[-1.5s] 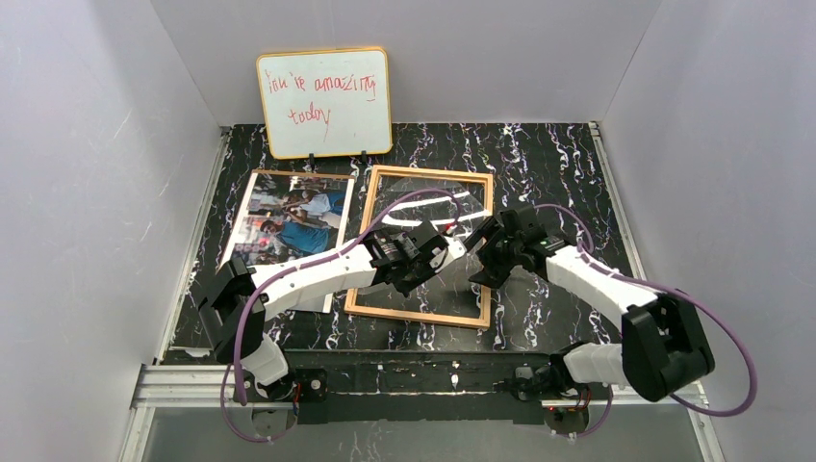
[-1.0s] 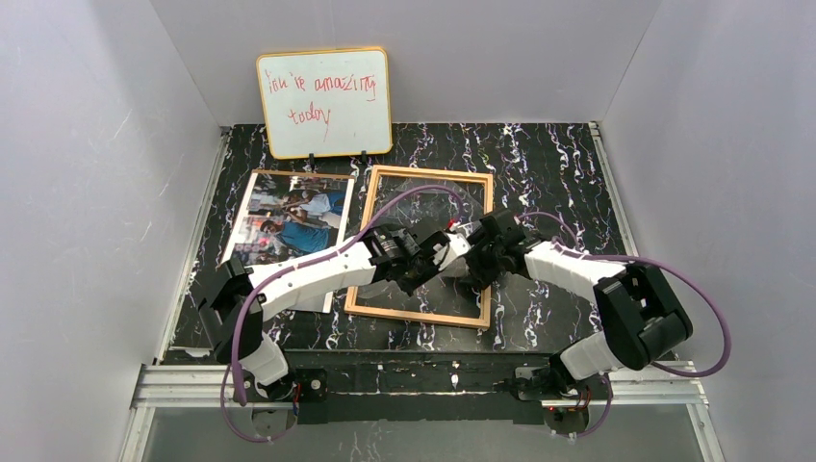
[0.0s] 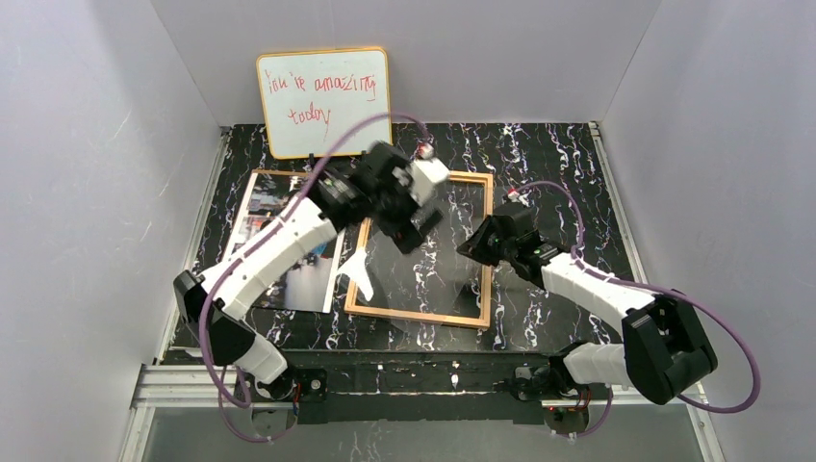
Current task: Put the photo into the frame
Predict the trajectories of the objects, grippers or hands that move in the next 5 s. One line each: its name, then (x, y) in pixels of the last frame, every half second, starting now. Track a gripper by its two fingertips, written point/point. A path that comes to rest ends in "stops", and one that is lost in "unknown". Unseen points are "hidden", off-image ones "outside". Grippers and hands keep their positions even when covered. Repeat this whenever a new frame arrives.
clear plastic sheet: (421, 254) (421, 249) (422, 244) (424, 240) (423, 240) (422, 240) (421, 240) (421, 237) (421, 236) (422, 228) (422, 224)
robot's left gripper: (395, 211)/(422, 243) (310, 197)/(342, 210) (305, 199)/(336, 212) (310, 215)/(339, 229) (321, 229)/(347, 247) (324, 229)/(350, 248) (326, 228)/(351, 248) (328, 229)/(351, 248) (330, 230)/(352, 249) (321, 228)/(343, 241) (308, 223)/(333, 232)
robot's right gripper: (460, 249)/(460, 249) (429, 214)/(429, 214) (439, 221)/(439, 221) (448, 223)/(448, 223) (452, 221)/(452, 221) (451, 223)/(451, 223) (449, 220)/(449, 220) (451, 213)/(451, 213) (450, 213)/(450, 213) (448, 194)/(448, 194) (443, 192)/(443, 192)

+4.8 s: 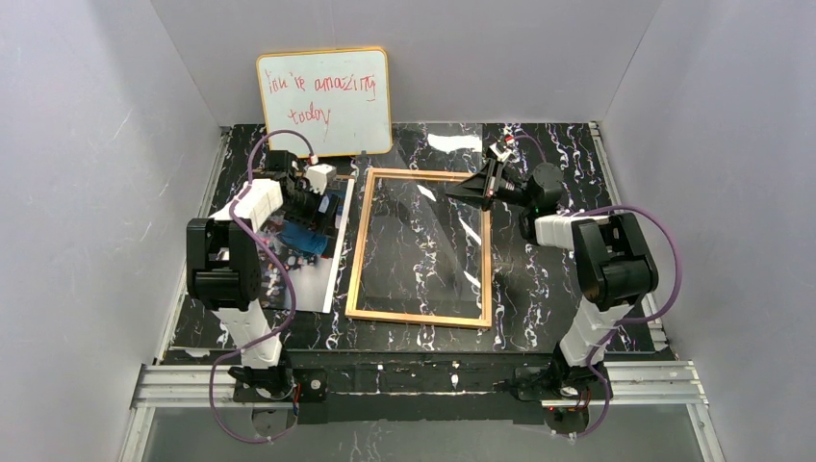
clear plastic sheet: (422, 223) (421, 225) (419, 227) (419, 231) (422, 241) stops
robot's left gripper: (311, 225)/(335, 235) (307, 223)/(332, 231) (292, 220)/(319, 224) (293, 221)/(320, 226) (299, 224)/(326, 231) (304, 226)/(331, 234) (308, 227)/(335, 236) stops
robot's right gripper: (446, 190)/(446, 190) (439, 192)/(439, 192) (427, 178)/(427, 178) (432, 202)/(432, 202) (448, 220)/(448, 220) (450, 225)/(450, 225) stops

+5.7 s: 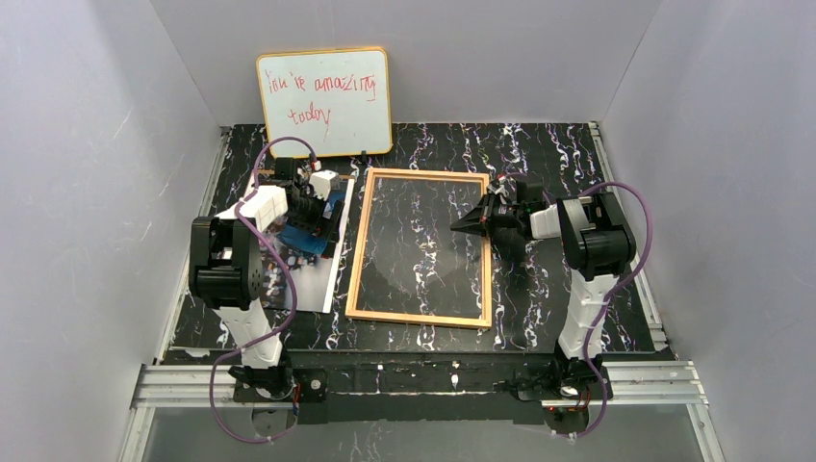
robot's left gripper: (313, 229)/(339, 240) (313, 229)/(339, 240) (316, 231)/(342, 242) (324, 229)/(349, 242) stops
robot's right gripper: (451, 226)/(451, 226) (453, 227)/(453, 227) (453, 224)/(453, 224) (453, 224)/(453, 224) (455, 225)/(455, 225) (454, 221)/(454, 221) (449, 211)/(449, 211) (447, 209)/(447, 209) (441, 207)/(441, 207) (444, 215)/(444, 215) (448, 224)/(448, 224)

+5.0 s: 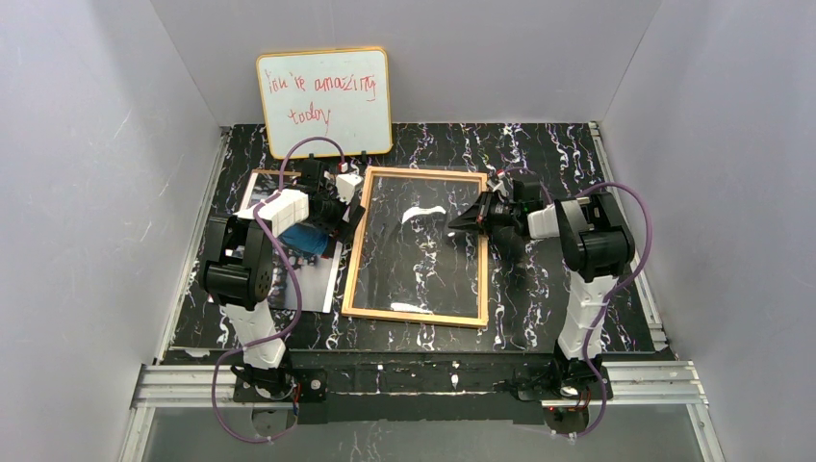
robot's right gripper: (448, 224)/(448, 224) (451, 227)/(451, 227) (449, 219)/(449, 219) (448, 218)/(448, 218) (446, 216)/(446, 216) (446, 215)/(446, 215) (445, 213)/(445, 213) (443, 208)/(447, 213) (439, 212)/(452, 219) (439, 216)/(463, 220) (445, 207)/(471, 210)

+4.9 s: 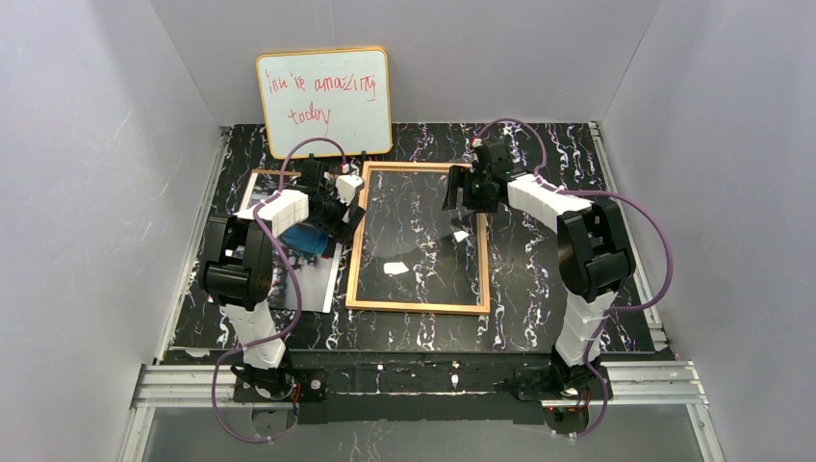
wooden picture frame: (421, 236) (421, 236) (421, 236) (421, 236) (423, 236) (434, 235) stops
clear plastic sheet: (421, 236) (421, 236) (421, 236) (421, 236) (423, 236) (434, 235) stops
robot's left gripper: (329, 225)/(353, 242) (329, 225)/(353, 242) (329, 226)/(353, 242) (329, 225)/(353, 242) (329, 226)/(353, 242) (345, 226)/(367, 245) (318, 203)/(344, 217) (223, 226)/(255, 234) (227, 247)/(257, 256) stops
robot's right gripper: (444, 208)/(471, 211) (455, 204)/(484, 206) (463, 202)/(479, 203) (468, 219)/(475, 220) (468, 223)/(475, 224) (467, 203)/(490, 206) (412, 188)/(440, 191) (335, 226)/(363, 225) (339, 214)/(364, 214) (343, 207)/(355, 208) (346, 208)/(353, 208)

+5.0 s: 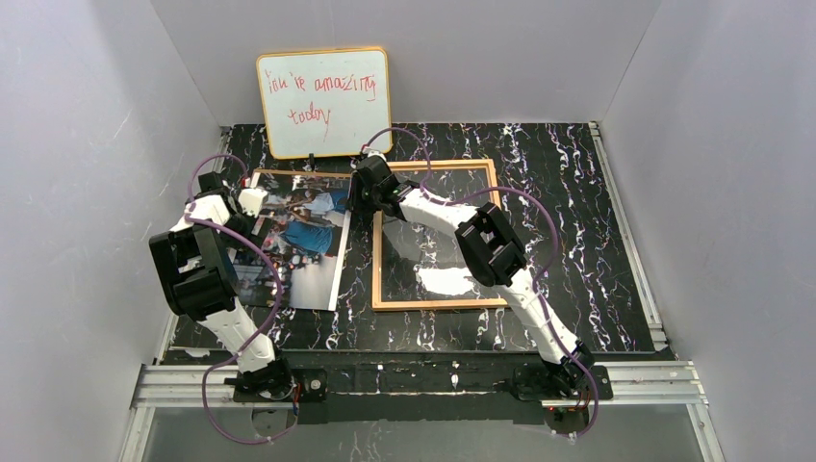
printed photo: (292, 240) (292, 239) (291, 237) (292, 237) (308, 225) (429, 130) (518, 141) (491, 234) (466, 249) (462, 244) (458, 239)
robot's left gripper: (229, 246)/(257, 256) (229, 245)/(257, 256) (229, 245)/(257, 256) (230, 245)/(258, 256) (219, 229)/(253, 239) (205, 205)/(242, 212) (212, 219)/(248, 227) (214, 223)/(250, 231) stops
robot's right gripper: (347, 208)/(352, 208) (347, 207)/(349, 206) (329, 202)/(337, 201) (335, 204)/(337, 204) (342, 196)/(342, 196) (474, 93)/(474, 93) (522, 96)/(522, 96) (435, 218)/(435, 218) (408, 205)/(408, 205) (417, 193)/(417, 193) (414, 192)/(414, 192)

